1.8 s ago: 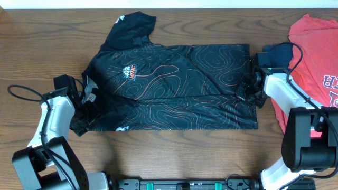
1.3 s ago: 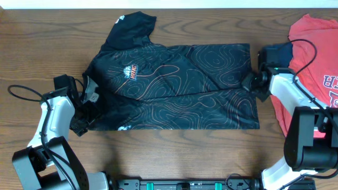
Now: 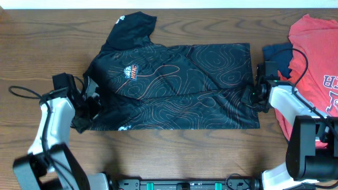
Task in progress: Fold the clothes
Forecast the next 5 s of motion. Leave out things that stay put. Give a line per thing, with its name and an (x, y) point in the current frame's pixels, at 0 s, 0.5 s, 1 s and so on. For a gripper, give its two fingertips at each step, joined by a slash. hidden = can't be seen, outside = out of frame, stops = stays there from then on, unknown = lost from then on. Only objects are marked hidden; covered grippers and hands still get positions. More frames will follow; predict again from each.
black patterned jersey: (167, 84) (167, 84) (167, 84) (167, 84) (167, 84) (167, 84) (167, 84) (167, 84) (167, 84) (168, 87) (168, 91)
robot's left gripper: (89, 124)/(106, 110) (110, 101)/(131, 96) (121, 110)/(140, 109) (127, 106)/(128, 106) (125, 111)/(137, 110) (127, 109)/(135, 108) (130, 108)/(131, 108) (132, 86)/(132, 86) (120, 103)/(127, 103) (115, 113)/(122, 111) (114, 124)/(120, 121)
robot's right gripper: (245, 102)/(250, 105) (245, 102)/(251, 105) (245, 102)/(251, 105) (245, 102)/(251, 105) (245, 102)/(251, 105) (245, 102)/(251, 105) (245, 102)/(251, 105) (245, 102)/(251, 105) (245, 103)/(251, 106) (245, 110)/(251, 112) (247, 116)/(253, 119)

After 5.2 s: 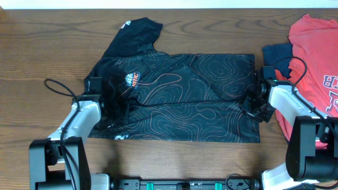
robot's left gripper: (112, 125)/(118, 121) (112, 127)/(117, 122) (106, 137)/(118, 127) (87, 86)/(109, 74) (92, 44)/(113, 38) (102, 44)/(122, 40) (113, 45)/(127, 43) (117, 47)/(126, 46) (120, 49)/(121, 49) (126, 55)/(126, 55) (129, 62)/(130, 62)
robot's right gripper: (247, 116)/(253, 119) (248, 116)/(253, 119) (246, 114)/(256, 121) (245, 80)/(266, 91) (245, 83)/(265, 93) (244, 83)/(265, 94) (244, 84)/(265, 94) (244, 84)/(265, 95) (244, 84)/(265, 95) (242, 80)/(262, 88) (238, 55)/(255, 60)

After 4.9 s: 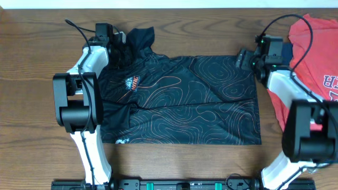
black patterned jersey: (166, 97) (166, 97) (166, 97) (167, 102) (169, 109) (169, 115) (169, 119) stops
robot's left gripper: (129, 61)/(130, 61) (130, 63)/(130, 63) (130, 64)/(130, 64) (129, 66)/(129, 66) (115, 88)/(115, 88) (104, 100)/(104, 99) (95, 105)/(96, 105) (98, 121)/(99, 121) (91, 127)/(101, 122) (94, 122)/(103, 116) (114, 102)/(128, 96)
robot's right gripper: (238, 55)/(257, 59) (240, 54)/(257, 59) (250, 57)/(250, 57) (255, 60)/(255, 60) (260, 76)/(260, 76) (261, 91)/(261, 91) (263, 102)/(263, 102) (263, 108)/(263, 108) (261, 116)/(261, 116) stops

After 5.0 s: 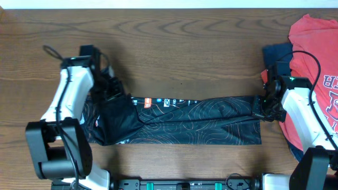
robot's left gripper: (114, 102)/(128, 96) (125, 103)/(138, 100) (131, 104)/(132, 104) (148, 111)/(148, 111) (146, 117)/(158, 117) (144, 110)/(157, 110) (145, 105)/(157, 104) stops
robot's right gripper: (261, 117)/(261, 117) (261, 117)/(261, 117) (261, 117)/(261, 117) (262, 117)/(262, 117) (262, 118)/(262, 118) (257, 121)/(257, 121) (254, 137)/(254, 137) (248, 129)/(259, 135) (253, 121)/(270, 129) (253, 116)/(269, 124) (248, 116)/(261, 122)

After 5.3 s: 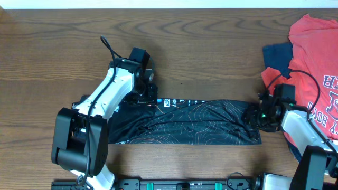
black patterned jersey: (167, 121) (167, 120) (173, 113) (160, 115) (156, 116) (154, 117) stops
robot's left gripper: (143, 103)/(157, 103) (140, 101)/(154, 100) (122, 97)/(138, 93) (122, 98)/(138, 94) (121, 99)/(138, 95) stops
robot's right gripper: (243, 119)/(253, 123) (245, 119)/(245, 119) (249, 95)/(249, 95) (219, 95)/(219, 95) (201, 102)/(201, 102) (188, 107)/(188, 107) (175, 104)/(180, 104) (190, 110)/(193, 110) (181, 122)/(189, 120) (178, 129)/(187, 125) (178, 129)/(187, 125)

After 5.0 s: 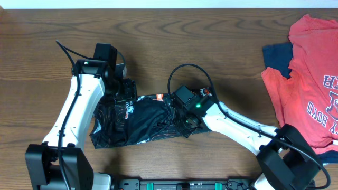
robot's left gripper: (121, 100)/(138, 97) (121, 100)/(138, 97) (121, 101)/(138, 98) (103, 104)/(128, 97) (87, 116)/(112, 107) (92, 128)/(115, 120) (105, 123)/(110, 121) (96, 117)/(99, 116) (79, 111)/(96, 104) (91, 129)/(108, 122) (101, 127)/(102, 126)
robot's right gripper: (178, 129)/(187, 125) (178, 126)/(178, 126) (170, 128)/(181, 120) (201, 91)/(225, 87) (216, 97)/(241, 96) (216, 97)/(241, 96) (216, 97)/(241, 96) (216, 97)/(241, 97) (221, 96)/(246, 97) stops

